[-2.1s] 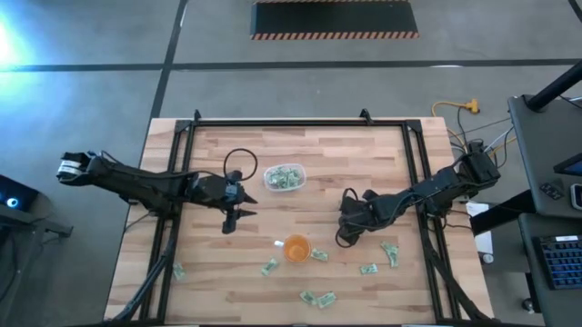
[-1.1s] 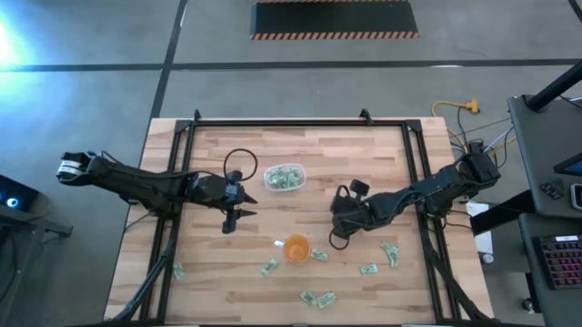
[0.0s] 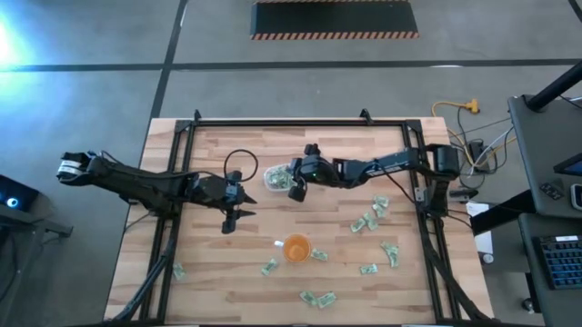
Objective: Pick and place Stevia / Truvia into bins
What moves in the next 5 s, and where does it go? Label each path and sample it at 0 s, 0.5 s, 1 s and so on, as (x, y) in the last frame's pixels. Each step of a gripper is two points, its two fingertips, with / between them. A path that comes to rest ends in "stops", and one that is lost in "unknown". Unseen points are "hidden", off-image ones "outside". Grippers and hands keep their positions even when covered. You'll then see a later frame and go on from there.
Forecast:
green sweetener packet: (270, 267) (270, 267) (270, 267) (270, 267) (270, 267) (270, 267) (267, 264) (265, 224) (267, 188) (279, 178) (280, 176)
robot's left gripper: (256, 203)/(255, 212) (256, 203)/(255, 212) (252, 232)/(249, 240) (264, 263)/(259, 271) (269, 266)/(264, 273) (269, 266)/(264, 274) (264, 267)/(262, 269) (258, 226)/(258, 226) (266, 187)/(266, 187) (276, 178)/(276, 178) (277, 173)/(277, 176)
robot's right gripper: (287, 170)/(287, 170) (286, 173)/(288, 167) (299, 196)/(300, 188) (310, 215)/(310, 208) stops

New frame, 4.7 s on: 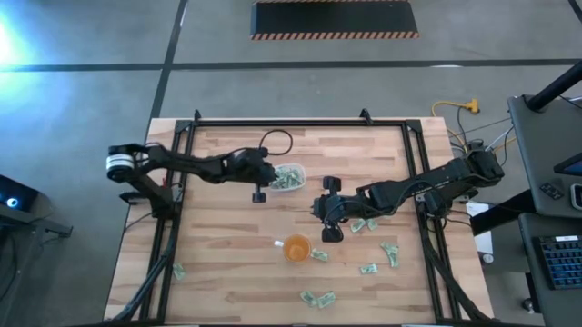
robot's left gripper: (277, 177)/(277, 177) (276, 171)/(276, 178) (261, 169)/(262, 178) (254, 195)/(254, 204) stops
robot's right gripper: (312, 212)/(312, 209) (312, 212)/(312, 209) (339, 199)/(340, 196) (356, 208)/(358, 206) (372, 204)/(374, 203) (371, 200)/(374, 198) (374, 200)/(379, 197) (374, 200)/(380, 196) (374, 199)/(376, 198) (368, 195)/(368, 195) (326, 181)/(326, 181)

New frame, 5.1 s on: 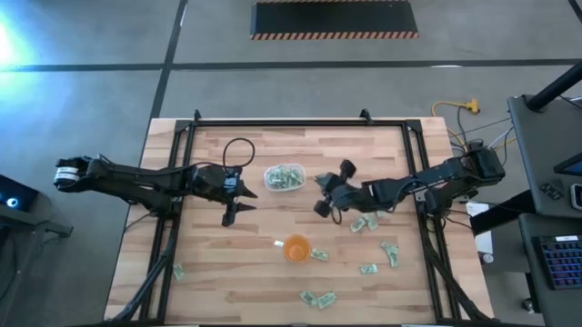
green sweetener packet: (323, 179) (289, 172) (278, 174) stops
robot's left gripper: (257, 198)/(256, 207) (256, 198)/(255, 207) (255, 198)/(255, 207) (253, 203)/(252, 212) (241, 233)/(238, 241) (214, 254)/(213, 262) (195, 273)/(195, 282) (186, 280)/(186, 290) (183, 272)/(183, 282) stops
robot's right gripper: (316, 179)/(316, 179) (287, 173)/(287, 173) (283, 177)/(283, 176) (287, 178)/(290, 171) (303, 197)/(306, 189) (312, 211)/(313, 204) stops

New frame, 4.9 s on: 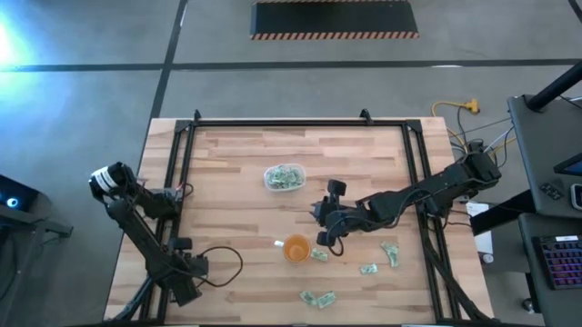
green sweetener packet: hidden hidden hidden hidden hidden (259, 198) (276, 177) (276, 175) (276, 174) (277, 173) (281, 175)
robot's left gripper: (184, 268)/(184, 278) (182, 270)/(181, 279) (179, 274)/(179, 274) (190, 271)/(190, 271) (232, 242)/(232, 242) (267, 204)/(267, 204) (277, 178)/(277, 178) (274, 170)/(274, 170) (274, 172)/(274, 172) (273, 175)/(273, 175) (278, 178)/(278, 178)

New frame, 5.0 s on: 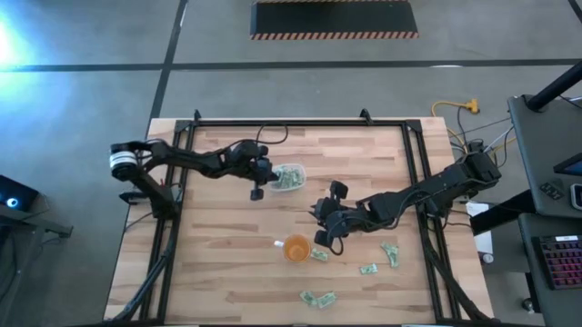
robot's left gripper: (278, 178)/(278, 178) (278, 176)/(278, 178) (275, 169)/(274, 178) (262, 179)/(262, 189) (254, 205)/(251, 215) stops
robot's right gripper: (310, 211)/(312, 207) (311, 211)/(312, 208) (312, 211)/(313, 208) (339, 213)/(341, 210) (351, 224)/(353, 221) (354, 231)/(355, 228) (356, 232)/(356, 229) (359, 230)/(360, 227) (357, 225)/(357, 225) (355, 222)/(355, 222) (353, 221)/(353, 221)

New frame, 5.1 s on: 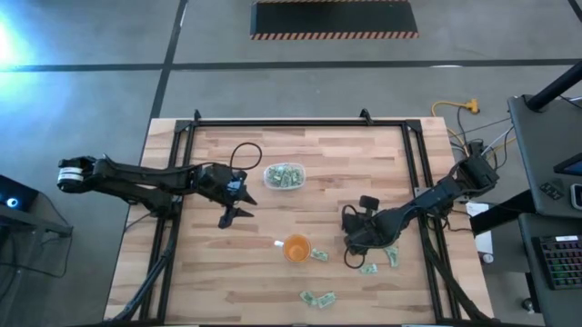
robot's right gripper: (353, 221)/(353, 221) (351, 221)/(353, 216) (354, 218)/(354, 216) (352, 216)/(352, 216) (343, 208)/(343, 208) (349, 212)/(353, 206) (349, 212)/(355, 204) (350, 212)/(352, 208) (343, 209)/(343, 209) (313, 188)/(313, 188) (286, 171)/(286, 171)

